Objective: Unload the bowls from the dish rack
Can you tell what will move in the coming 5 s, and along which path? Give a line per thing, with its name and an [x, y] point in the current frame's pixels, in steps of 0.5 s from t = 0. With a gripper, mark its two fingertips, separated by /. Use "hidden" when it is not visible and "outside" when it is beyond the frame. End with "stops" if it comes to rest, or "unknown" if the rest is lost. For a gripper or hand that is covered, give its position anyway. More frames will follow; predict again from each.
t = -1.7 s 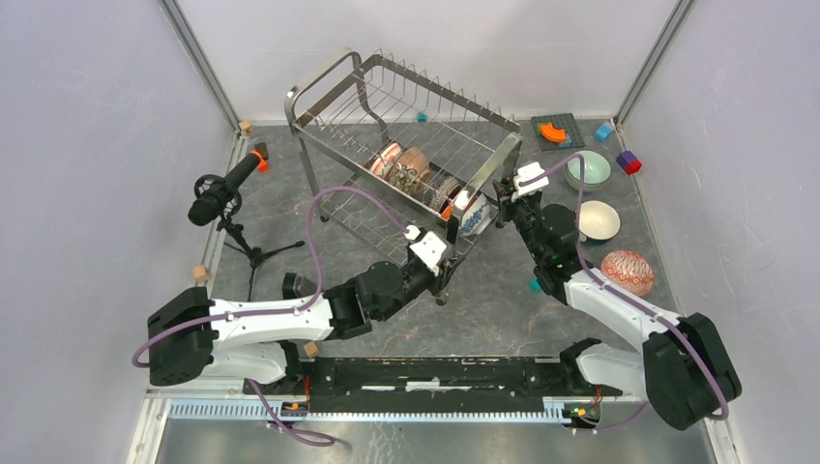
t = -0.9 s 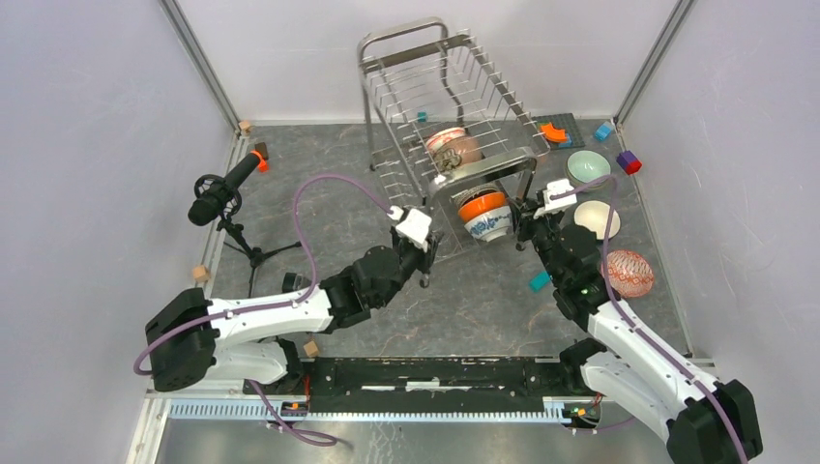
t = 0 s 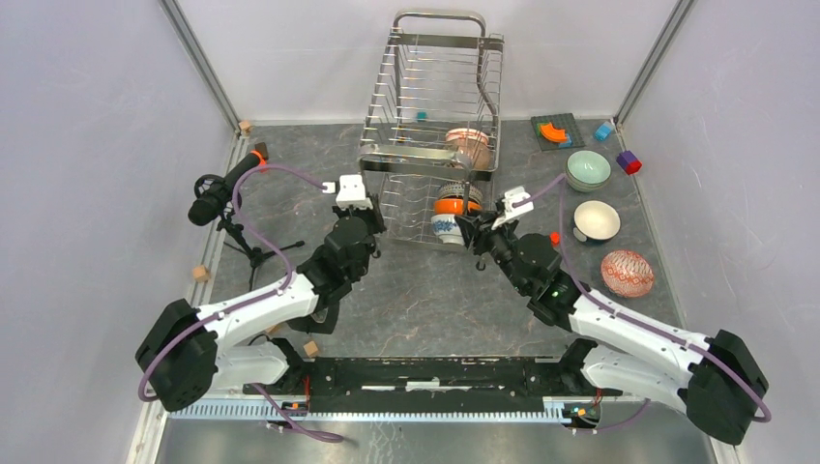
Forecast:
metal dish rack: [430, 136] [429, 137] [427, 138] [425, 138] [425, 138] [419, 141] [407, 146] [397, 151] [401, 152] [417, 152] [434, 153]
brown bowl: [469, 153] [468, 153] [468, 153] [468, 154] [468, 154] [463, 158] [455, 169] [447, 181] [450, 184] [463, 189] [476, 195]
white bowl with red pattern: [466, 141] [466, 142] [466, 143] [466, 144] [466, 144] [464, 147] [459, 155] [454, 165] [458, 168] [476, 175] [493, 182]
orange bowl: [454, 213] [453, 213] [453, 214] [452, 214] [452, 214] [446, 215] [432, 220] [419, 230] [419, 231] [424, 231] [429, 232]
blue and white bowl: [450, 228] [449, 229] [449, 229] [448, 229] [448, 229] [442, 229] [427, 233] [412, 240] stops
dark patterned bowl: [457, 197] [456, 198] [456, 199] [455, 200] [455, 200] [450, 202] [439, 210] [428, 218] [429, 220] [435, 221] [441, 223]
robot's left gripper: [369, 195]/[376, 194] [346, 226]/[374, 223] [350, 246]/[383, 246] [415, 265]/[445, 286] [448, 214]/[480, 227] [462, 215]/[468, 217] [423, 225]/[429, 227] [405, 236]/[410, 238] stops
robot's right gripper: [457, 215]/[466, 212] [437, 233]/[467, 219] [463, 253]/[495, 231] [496, 261]/[531, 251] [495, 264]/[529, 255] [490, 263]/[524, 255] [501, 217]/[539, 218] [477, 157]/[514, 153] [468, 128]/[502, 121] [476, 122]/[485, 121] [511, 140]/[520, 140]

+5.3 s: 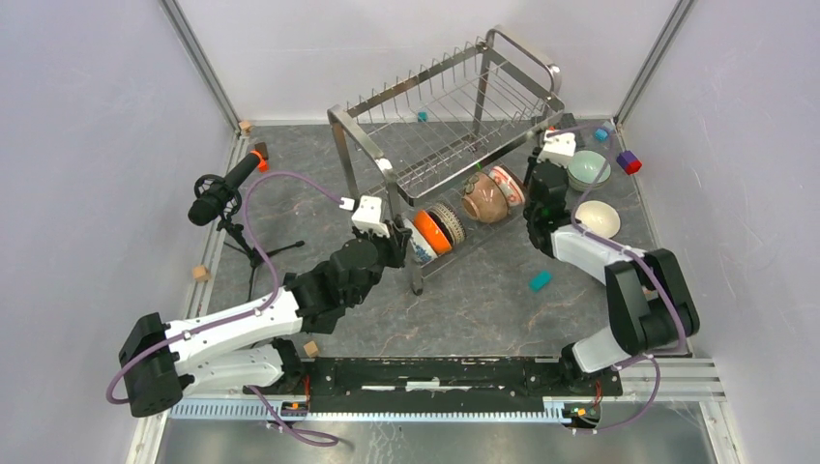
metal dish rack: [445, 154] [443, 149] [440, 143] [436, 138] [430, 133] [408, 130] stops
brown bowl: [484, 199] [469, 203] [464, 198] [459, 193] [451, 187] [435, 185] stops
white bowl with red pattern: [505, 187] [496, 196] [491, 193] [487, 190] [480, 187] [464, 185] stops
orange bowl: [432, 232] [405, 218] [400, 210] [394, 202] [386, 194] [372, 192] stops
blue and white bowl: [418, 240] [390, 222] [385, 212] [380, 203] [372, 194] [357, 192] stops
dark patterned bowl: [446, 224] [424, 215] [419, 208] [413, 200] [406, 192] [391, 191] stops
robot's left gripper: [403, 227]/[407, 228] [368, 202]/[373, 201] [349, 179]/[355, 178] [353, 172]/[359, 171] [344, 169]/[350, 168] [326, 168]/[334, 166] [313, 188]/[346, 179] [350, 243]/[383, 244] [343, 241]/[377, 245] stops
robot's right gripper: [538, 159]/[547, 161] [532, 181]/[541, 183] [515, 203]/[521, 204] [484, 243]/[484, 243] [481, 241]/[495, 237] [476, 257]/[492, 249] [476, 255]/[496, 244] [459, 243]/[480, 232] [442, 192]/[462, 185] [434, 182]/[451, 177] [433, 191]/[443, 188]

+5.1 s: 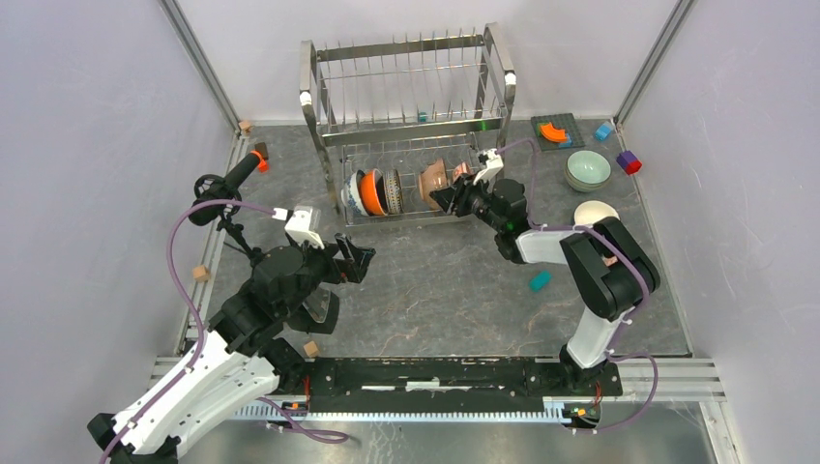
brown bowl: [434, 185] [433, 184] [431, 185] [428, 188] [427, 191] [436, 199] [453, 214] [472, 240] [477, 272] [461, 303] [458, 318]
robot's left gripper: [340, 245]/[373, 249] [340, 247]/[373, 250] [341, 247]/[373, 251] [341, 247]/[373, 251] [340, 247]/[373, 251] [338, 246]/[371, 249] [329, 245]/[363, 244] [339, 235]/[369, 239] [377, 262]/[408, 272] [393, 282]/[425, 298] [408, 299]/[433, 317]
robot's right gripper: [433, 191]/[442, 189] [431, 188]/[434, 187] [428, 186]/[429, 186] [428, 184]/[428, 184] [427, 184]/[427, 184] [436, 190]/[437, 190] [454, 215]/[455, 214] [459, 260]/[460, 259] [458, 297]/[459, 295] [453, 336]/[453, 334] [454, 351]/[454, 349]

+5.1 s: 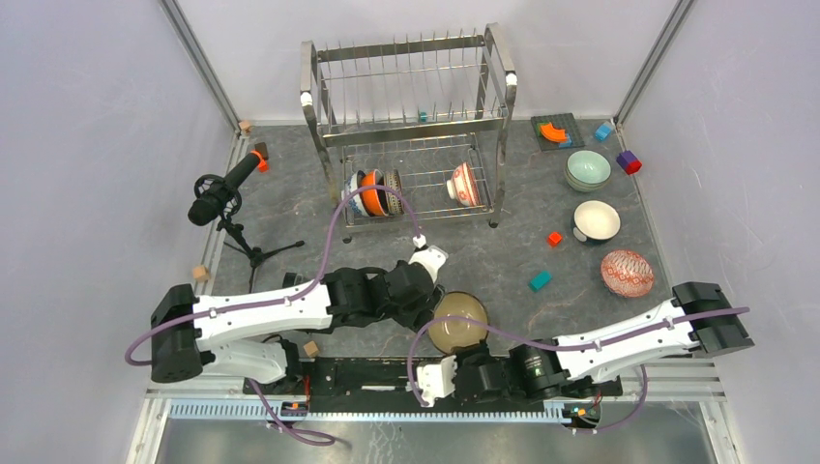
brown bowl: [457, 322] [456, 324] [455, 326] [450, 327] [431, 323] [419, 316] [422, 309] [424, 304] [424, 304] [425, 304] [433, 309]
robot's left gripper: [409, 302]/[431, 318] [417, 313]/[429, 323] [424, 317]/[428, 320] [430, 317]/[430, 317] [406, 320]/[406, 320] [393, 306]/[393, 306] [401, 308]/[401, 308] [397, 312]/[397, 312] [398, 311]/[398, 311] [399, 311]/[399, 311] [407, 312]/[407, 312]
robot's right gripper: [453, 351]/[453, 349] [451, 354]/[451, 352] [447, 354]/[447, 352] [443, 360]/[443, 353] [426, 372]/[430, 337] [437, 274]/[472, 255] [459, 290]/[485, 282] [456, 296]/[475, 289] [444, 298]/[462, 290] [443, 299]/[453, 294] [451, 291]/[451, 291]

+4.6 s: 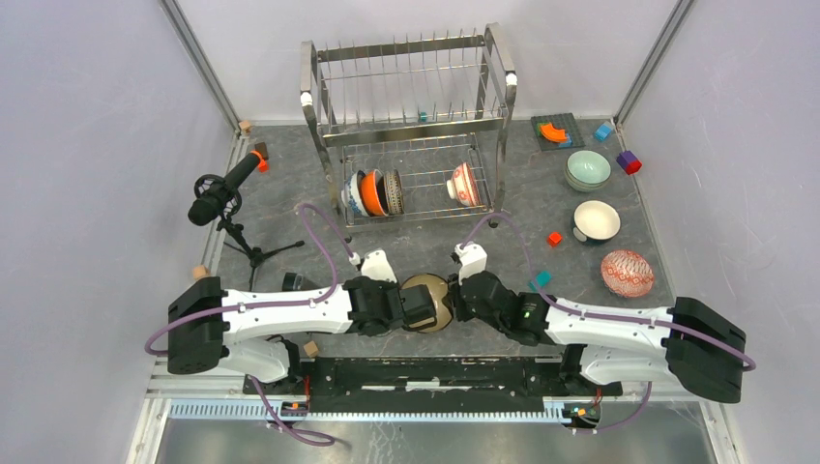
brown bowl: [425, 304] [435, 311] [461, 294] [513, 231] [541, 194] [536, 187] [530, 181] [527, 179] stops
robot's left gripper: [401, 311]/[401, 311] [407, 312]/[407, 312] [399, 304]/[435, 298] [363, 279]/[398, 277] [345, 278]/[378, 274] [342, 277]/[376, 275] [343, 278]/[376, 275] [346, 280]/[379, 276] [347, 283]/[381, 278] [344, 281]/[378, 277] [345, 265]/[384, 271]
robot's right gripper: [444, 299]/[450, 296] [452, 291]/[452, 291] [477, 288]/[477, 288] [549, 230]/[549, 230] [571, 203]/[571, 203] [561, 196]/[561, 196] [550, 201]/[550, 201] [544, 198]/[545, 199] [537, 182]/[546, 193] [549, 149]/[568, 166] [487, 217]/[510, 209]

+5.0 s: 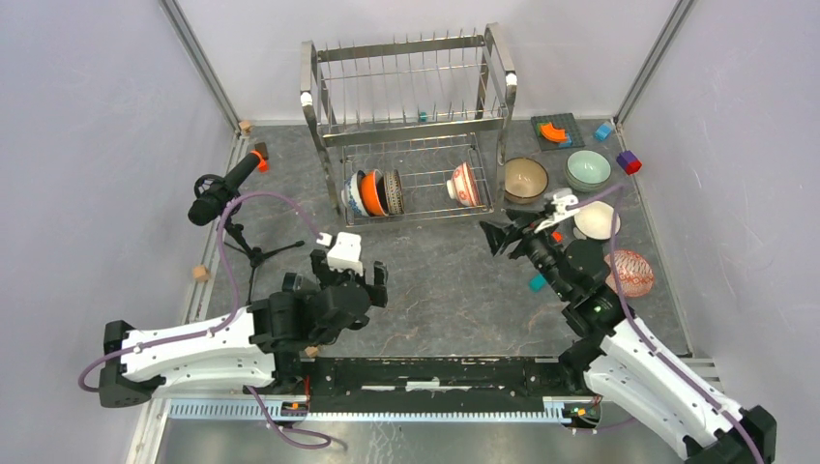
white bowl with red pattern: [464, 185] [464, 185] [464, 185] [464, 185] [463, 184] [461, 184] [460, 183] [462, 184] [464, 187] [467, 201] [470, 216]
robot's left gripper: [346, 263]/[385, 271] [345, 245]/[384, 261] [332, 242]/[372, 259] [340, 245]/[379, 264] stops
robot's right gripper: [482, 218]/[506, 209] [465, 216]/[488, 207] [461, 190]/[481, 182] [466, 193]/[484, 187] [462, 193]/[473, 190] [458, 186]/[463, 185] [457, 184]/[459, 184] [456, 186]/[457, 186] [461, 180]/[461, 180] [458, 178]/[458, 178] [469, 197]/[470, 197]

